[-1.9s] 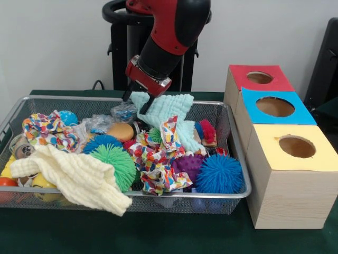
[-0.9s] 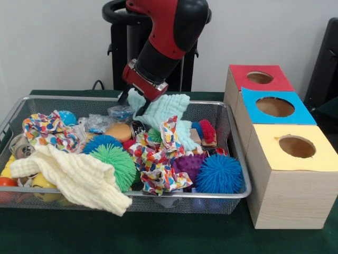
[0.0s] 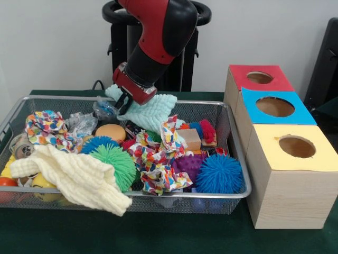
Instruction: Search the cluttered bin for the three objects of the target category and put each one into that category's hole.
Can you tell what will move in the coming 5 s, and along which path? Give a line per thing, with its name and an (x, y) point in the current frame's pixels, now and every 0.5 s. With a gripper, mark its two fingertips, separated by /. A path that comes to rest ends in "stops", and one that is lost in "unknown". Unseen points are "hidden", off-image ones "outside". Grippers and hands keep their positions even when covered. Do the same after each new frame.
mint green cloth: (147, 110) (146, 110) (136, 113) (128, 118) (125, 127) (129, 131) (125, 131) stops
crumpled clear and blue plastic: (105, 110) (105, 111) (98, 116) (88, 126) (80, 137) (76, 138) stops
crumpled clear plastic: (82, 125) (81, 125) (76, 126) (73, 128) (73, 130) (74, 127) stops
gripper: (115, 111)/(115, 110) (114, 111)/(114, 111) (111, 113)/(111, 113) (99, 127)/(99, 127) (94, 137)/(94, 137) (111, 132)/(102, 126) (120, 128)/(103, 117) (120, 128)/(103, 116) (115, 128)/(98, 117) (106, 129)/(90, 118) (110, 130)/(95, 119)

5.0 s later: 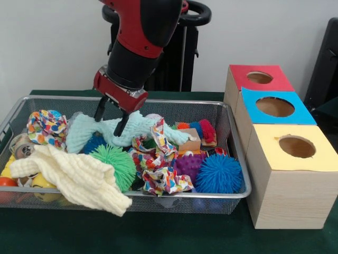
mint green cloth: (124, 131) (128, 134) (131, 135) (133, 134) (140, 132) (150, 133) (154, 136) (147, 144) (144, 146) (144, 143) (144, 143)
crumpled clear and blue plastic: (76, 137) (77, 137) (78, 137) (80, 135) (84, 137) (86, 138) (86, 137) (85, 136) stops
crumpled clear plastic: (76, 126) (76, 126) (76, 126) (78, 125) (81, 126) stops
crumpled polka-dot paper: (159, 161) (159, 161) (158, 161) (158, 160) (159, 160) (161, 162) (162, 166) (164, 170) (164, 170) (163, 168) (163, 166)
gripper: (110, 130)/(95, 119) (120, 142)/(105, 132) (117, 158)/(104, 149) (113, 151)/(113, 151) (130, 144)/(129, 144) (132, 142)/(132, 142) (130, 149)/(129, 149) (149, 159)/(131, 149) (151, 162)/(133, 151) (147, 156)/(128, 145) (129, 135)/(111, 124)

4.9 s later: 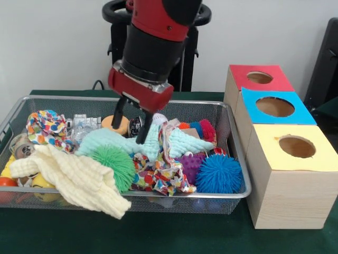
gripper: (131, 137)/(112, 125) (83, 111)/(67, 99) (65, 106)/(50, 94) (78, 113)/(63, 102) (88, 117)/(72, 107) (95, 121)/(79, 112) (97, 125)/(81, 115) (98, 130)/(82, 120) (101, 134)/(85, 124) (103, 136)/(87, 126) (103, 138)/(87, 128)

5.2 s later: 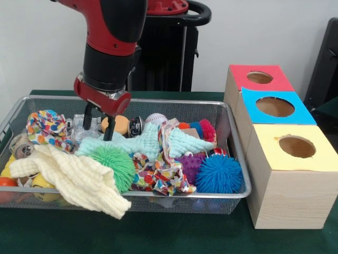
gripper: (101, 138)/(85, 128) (84, 130)/(68, 120) (63, 122)/(48, 112) (66, 134)/(51, 124) (72, 140)/(57, 131) (75, 140)/(60, 132) (77, 139)/(63, 130) (77, 138)/(63, 130) (81, 140)/(66, 132) (85, 143)/(70, 134) (92, 140)/(77, 132)

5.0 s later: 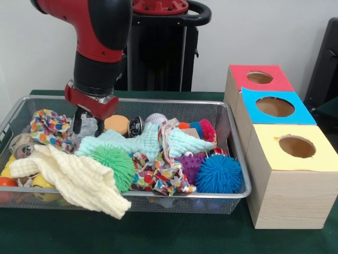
crumpled clear and blue plastic: (86, 130) (88, 130) (87, 131) (86, 133) (84, 133) (90, 134) (95, 136) (97, 136) (98, 132) (100, 122) (97, 113)
crumpled polka-dot paper: (52, 130) (52, 130) (56, 127) (57, 126) (56, 126) (57, 125) (61, 126) stops
gripper: (92, 140)/(77, 132) (96, 137)/(81, 129) (92, 141)/(78, 133) (89, 144)/(78, 138) (84, 142)/(80, 139) (93, 140)/(88, 138) (104, 140)/(98, 138) (104, 140)/(99, 138) (107, 136)/(101, 133) (108, 121)/(102, 118) (103, 111)/(97, 108)

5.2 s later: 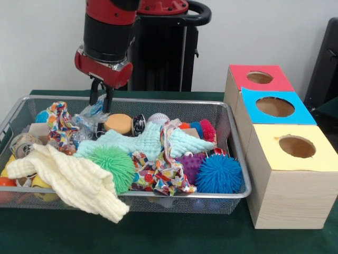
crumpled clear and blue plastic: (95, 110) (102, 104) (114, 98) (127, 93) (139, 90) (155, 91) (178, 94) (204, 98) (223, 96) (251, 93) (273, 91)
gripper: (99, 109)/(94, 106) (105, 102)/(99, 99) (121, 94)/(115, 91) (135, 91)/(128, 88) (145, 87)/(138, 84) (165, 87)/(158, 83) (189, 91)/(183, 87) (208, 93)/(201, 89) (232, 91)/(225, 87) (259, 86)/(253, 82) (281, 87)/(275, 83)

